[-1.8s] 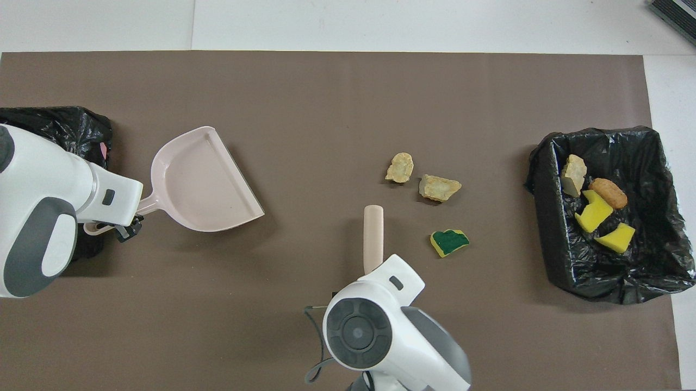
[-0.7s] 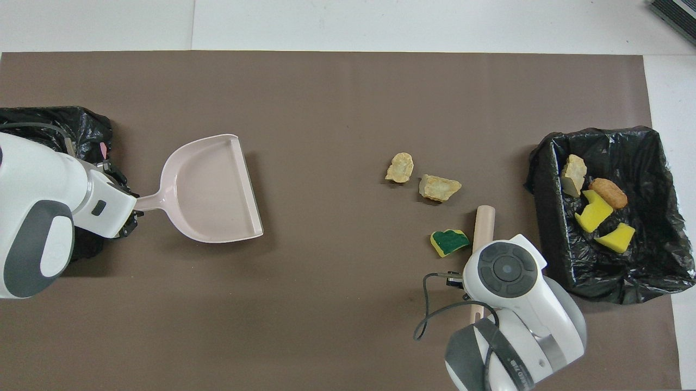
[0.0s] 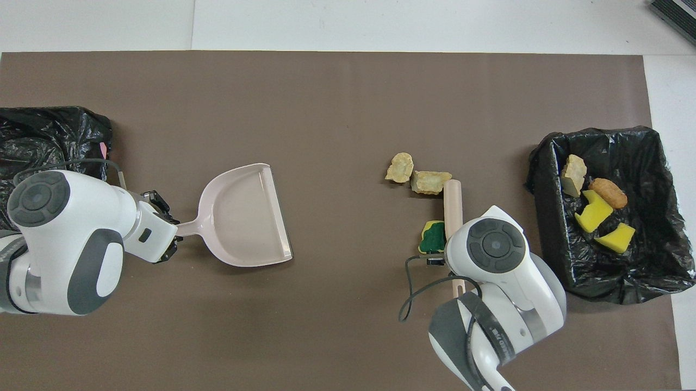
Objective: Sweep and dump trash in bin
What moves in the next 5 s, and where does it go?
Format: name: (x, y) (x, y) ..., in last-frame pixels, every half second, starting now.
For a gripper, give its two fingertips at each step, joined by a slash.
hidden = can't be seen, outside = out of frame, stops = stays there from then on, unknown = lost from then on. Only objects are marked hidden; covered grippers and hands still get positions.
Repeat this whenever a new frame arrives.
pale pink dustpan: (228, 217) (287, 229) (285, 226) (283, 223) (278, 210) (274, 209) (272, 208) (272, 209) (268, 210) (257, 209) (179, 165)
beige hand brush: (456, 243) (417, 236) (381, 240) (345, 245) (385, 218) (386, 202) (378, 193) (333, 218) (319, 219) (334, 218) (335, 273)
small bread piece: (400, 167) (369, 160) (361, 158) (354, 156) (352, 156) (348, 159) (338, 165) (294, 201) (284, 209) (277, 203) (196, 157)
larger bread piece: (431, 182) (390, 176) (352, 175) (314, 175) (327, 161) (325, 162) (315, 167) (272, 193) (261, 199) (253, 195) (168, 154)
green and yellow sponge piece: (434, 237) (397, 230) (361, 244) (324, 258) (349, 219) (346, 217) (344, 214) hidden hidden (294, 236) (222, 189)
robot's left gripper: (176, 237)/(174, 223) (236, 253)/(233, 240) (243, 256)/(239, 243) (238, 251)/(234, 238) (233, 241)/(227, 229) (227, 241)/(221, 229) (230, 243)/(223, 232) (230, 244)/(223, 233) (228, 244)/(222, 232) (213, 239)/(207, 228) (126, 207)/(118, 195)
robot's right gripper: (461, 260)/(449, 260) (421, 252)/(410, 253) (378, 264)/(367, 267) (352, 267)/(341, 270) (409, 233)/(397, 236) (427, 201)/(417, 206) (391, 203)/(382, 209) (347, 232)/(337, 238) (325, 245)/(314, 250) (349, 244)/(337, 248) (346, 299)/(333, 300)

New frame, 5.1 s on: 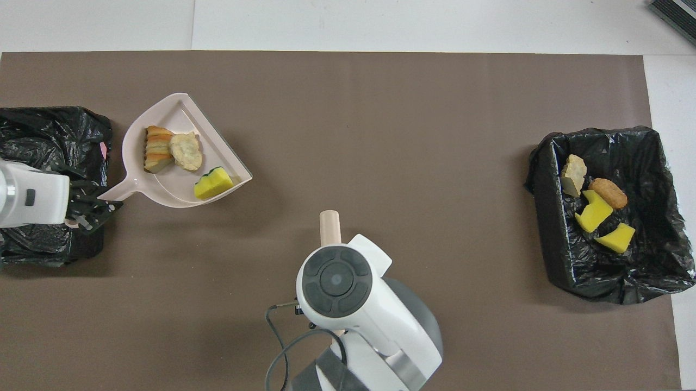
pale pink dustpan: (170, 160) (67, 153) (5, 167) hidden hidden hidden (0, 122) (50, 123) (189, 159) (266, 167) (315, 171)
beige hand brush: (335, 279) (321, 318) (320, 335) stops
small bread piece: (186, 151) (80, 146) hidden (41, 189) (46, 191) (51, 192) (51, 192) (51, 192) hidden hidden (51, 192)
larger bread piece: (158, 149) (51, 142) hidden (19, 156) (39, 152) (57, 148) (57, 148) (57, 148) hidden hidden (57, 148)
green and yellow sponge piece: (213, 184) (108, 180) (18, 193) (2, 203) (6, 207) (9, 201) (7, 195) (7, 195) hidden hidden (7, 195)
robot's left gripper: (114, 202)/(105, 191) outside outside outside outside outside outside outside (151, 209)/(133, 203) (291, 219)/(276, 218) (317, 205)/(303, 205)
robot's right gripper: (342, 306)/(329, 308) (321, 359)/(309, 360) (339, 348)/(304, 350) (389, 296)/(339, 306) (472, 238)/(421, 256) (555, 197)/(509, 220) (613, 172)/(561, 188) (682, 177)/(623, 177) (695, 196)/(632, 197) (679, 200)/(618, 202) (661, 191)/(602, 191)

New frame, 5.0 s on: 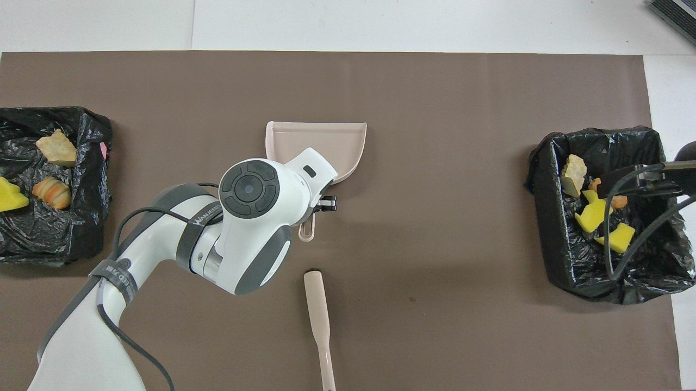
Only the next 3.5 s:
robot's left gripper: (317, 205)/(303, 205) (316, 206)/(302, 207) (321, 195)/(280, 201) (227, 180)/(178, 184) (142, 193)/(86, 193) (71, 213)/(7, 209) (73, 219)/(9, 216) (82, 220)/(18, 220)

